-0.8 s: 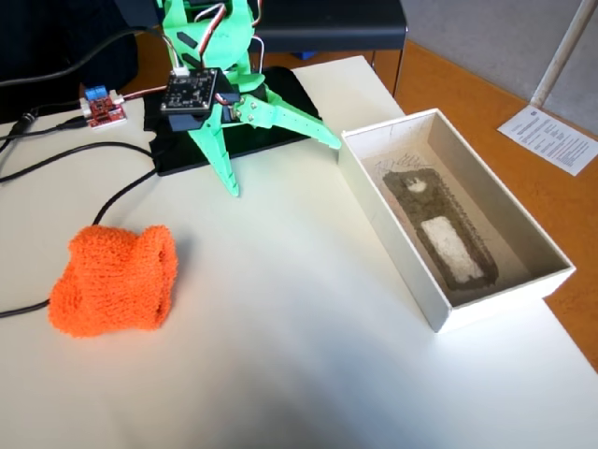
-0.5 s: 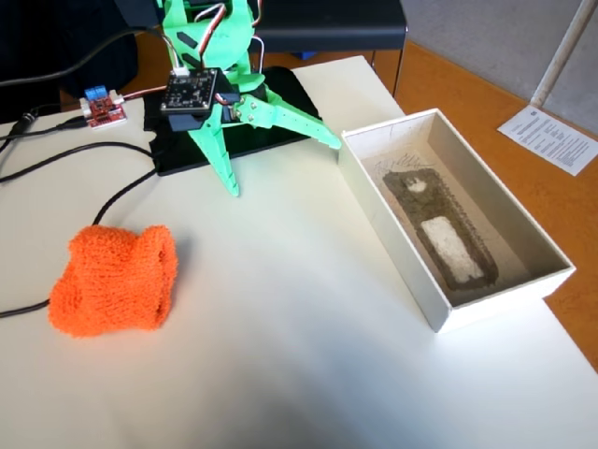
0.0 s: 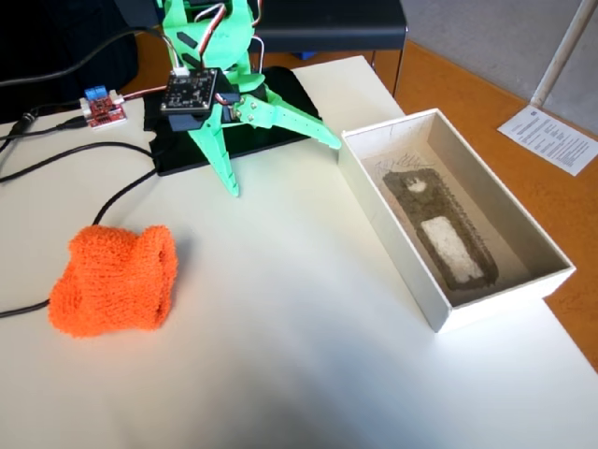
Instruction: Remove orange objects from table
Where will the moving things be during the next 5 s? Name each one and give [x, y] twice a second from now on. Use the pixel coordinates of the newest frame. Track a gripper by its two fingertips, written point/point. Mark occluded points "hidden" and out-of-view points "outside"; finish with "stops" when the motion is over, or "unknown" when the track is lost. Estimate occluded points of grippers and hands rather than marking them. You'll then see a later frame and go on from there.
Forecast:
orange fuzzy sock: [115, 281] [115, 281] [115, 281] [115, 281] [115, 281] [115, 281] [115, 281] [115, 281] [114, 281] [114, 282] [97, 284]
green gripper: [236, 195]/[339, 146] [236, 195]/[339, 146] [236, 195]/[339, 146] [236, 195]/[339, 146] [236, 195]/[339, 146] [240, 195]/[343, 143] [214, 190]/[346, 120] [151, 200]/[318, 121] [112, 238]/[260, 196] [73, 275]/[203, 270] [73, 279]/[164, 279]

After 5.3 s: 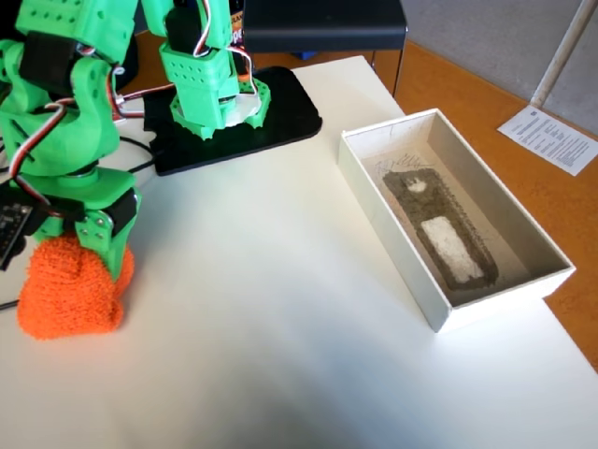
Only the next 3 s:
orange fuzzy sock: [75, 284] [335, 157] [531, 36] [509, 64] [500, 78] hidden hidden
green gripper: [73, 279]/[115, 279] [283, 152]/[338, 131] [528, 62]/[564, 39] [495, 93]/[529, 65] [484, 105]/[518, 79] outside outside

